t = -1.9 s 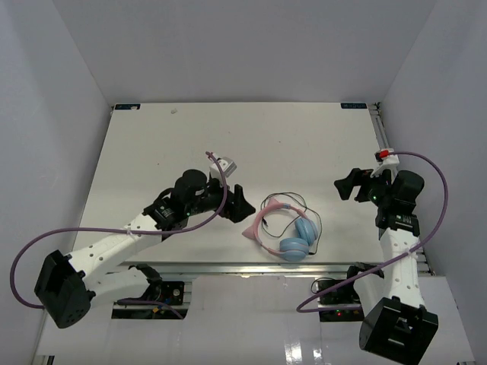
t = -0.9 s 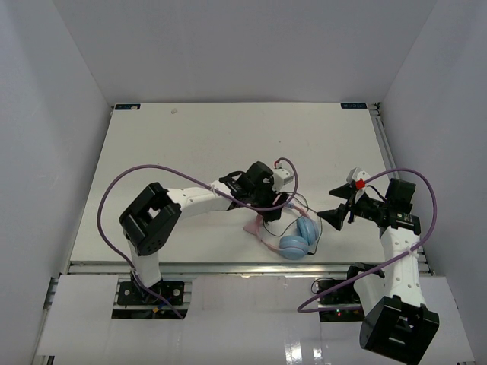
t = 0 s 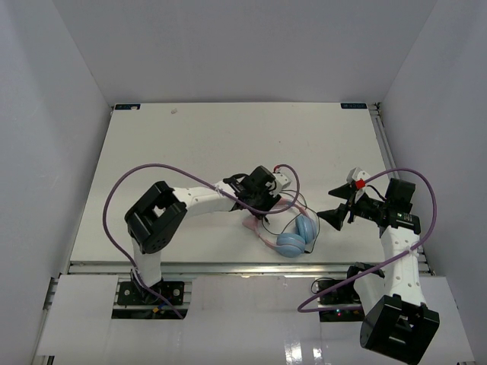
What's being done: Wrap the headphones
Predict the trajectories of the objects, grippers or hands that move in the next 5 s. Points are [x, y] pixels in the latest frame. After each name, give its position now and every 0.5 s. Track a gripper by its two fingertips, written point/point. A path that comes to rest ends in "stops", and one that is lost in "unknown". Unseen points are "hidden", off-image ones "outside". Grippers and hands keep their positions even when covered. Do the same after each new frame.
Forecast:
pink and blue cat-ear headphones: [282, 227] [282, 227] [269, 219] [257, 208] [253, 201] [250, 188] [256, 176] [253, 170] [265, 142] [264, 106] [258, 84]
thin black headphone cable: [291, 217] [291, 216] [288, 212] [283, 216] [279, 221] [276, 217] [275, 211] [274, 206] [286, 194] [296, 176] [299, 163]
robot's left gripper: [258, 206]/[266, 214] [266, 206]/[268, 208] [251, 200]/[253, 202] [229, 193]/[231, 194] [223, 190]/[225, 191] [217, 181]/[220, 181] [223, 173]/[225, 173] [218, 169]/[221, 169] [233, 150]/[235, 149] [239, 112]/[241, 110] [237, 110]/[239, 108]
robot's right gripper: [317, 212]/[328, 192] [317, 212]/[329, 192] [317, 212]/[329, 192] [314, 200]/[321, 176] [300, 217]/[298, 188] [298, 223]/[296, 194] [295, 208]/[297, 181] [296, 193]/[304, 165] [284, 183]/[288, 159] [281, 160]/[282, 145] [272, 162]/[271, 156]

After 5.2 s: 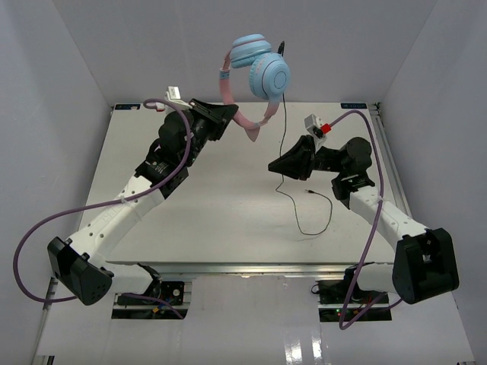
pink and blue cat-ear headphones: [256, 82] [262, 98] [264, 136] [259, 155] [264, 160] [273, 169] [275, 191] [277, 207] [281, 200] [279, 184] [282, 152]
thin black headphone cable: [298, 162] [300, 171] [310, 189] [319, 194] [322, 197] [322, 202] [317, 206] [315, 210] [314, 206] [310, 197] [300, 166]
robot's left gripper: [234, 108]/[235, 105] [234, 114]/[236, 111] [232, 143]/[235, 143] [227, 149]/[230, 149] [241, 153]/[244, 153] [249, 159]/[251, 160] [256, 178]/[258, 179] [263, 184]/[264, 185] [267, 180]/[268, 181] [262, 161]/[264, 162] [252, 138]/[254, 139]
robot's right gripper: [268, 167]/[268, 164] [267, 159]/[268, 159] [298, 175]/[298, 174] [310, 166]/[311, 165] [295, 167]/[295, 166] [288, 178]/[288, 177] [300, 164]/[300, 163] [297, 173]/[298, 172] [304, 173]/[305, 168] [292, 178]/[296, 164] [281, 178]/[282, 161]

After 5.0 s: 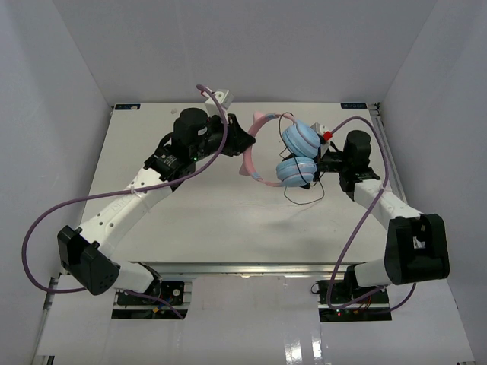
pink and blue cat-ear headphones: [282, 150] [281, 135] [277, 128] [275, 119] [264, 105] [251, 122] [253, 161] [263, 192] [268, 191] [270, 181] [270, 175]
thin black headphone cable: [299, 164] [295, 148] [292, 140] [287, 131] [274, 123] [265, 139] [269, 165] [273, 193] [275, 196] [275, 187] [276, 179]
robot's left gripper: [252, 138]/[254, 139] [250, 126]/[252, 126] [241, 123]/[244, 123] [240, 121]/[243, 120] [225, 106]/[228, 105] [215, 125]/[218, 124] [226, 156]/[228, 156] [241, 180]/[243, 182] [245, 170]/[247, 172] [244, 161]/[247, 162] [243, 165]/[246, 165]
robot's right gripper: [281, 178]/[282, 161] [277, 179]/[274, 172] [280, 165]/[290, 141] [270, 180]/[278, 166] [272, 188]/[272, 188] [277, 171]/[278, 170] [295, 152]/[296, 150] [292, 155]/[293, 151] [282, 175]/[283, 171] [274, 187]/[275, 180] [277, 185]/[277, 184]

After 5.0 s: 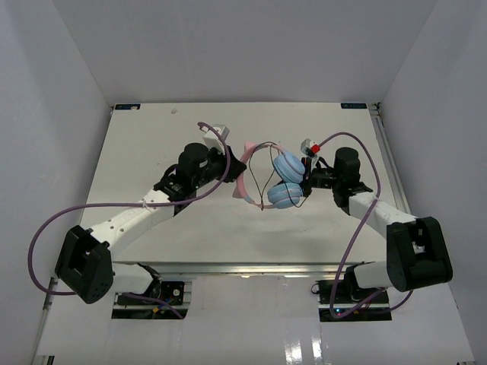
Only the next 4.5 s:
pink and blue cat-ear headphones: [270, 176] [269, 175] [264, 186] [263, 181] [266, 178] stops
robot's left gripper: [243, 165]/[246, 165] [239, 171]/[241, 171] [235, 192]/[238, 191] [236, 189]/[238, 188] [234, 186]/[248, 180] [225, 175]/[247, 175] [212, 192]/[230, 204] [212, 197]/[229, 208] stops
robot's right gripper: [277, 185]/[277, 184] [278, 190]/[278, 190] [276, 199]/[276, 199] [280, 197]/[281, 197] [288, 195]/[289, 195] [298, 193]/[309, 182] [324, 173]/[349, 166] [322, 184]/[346, 179] stops

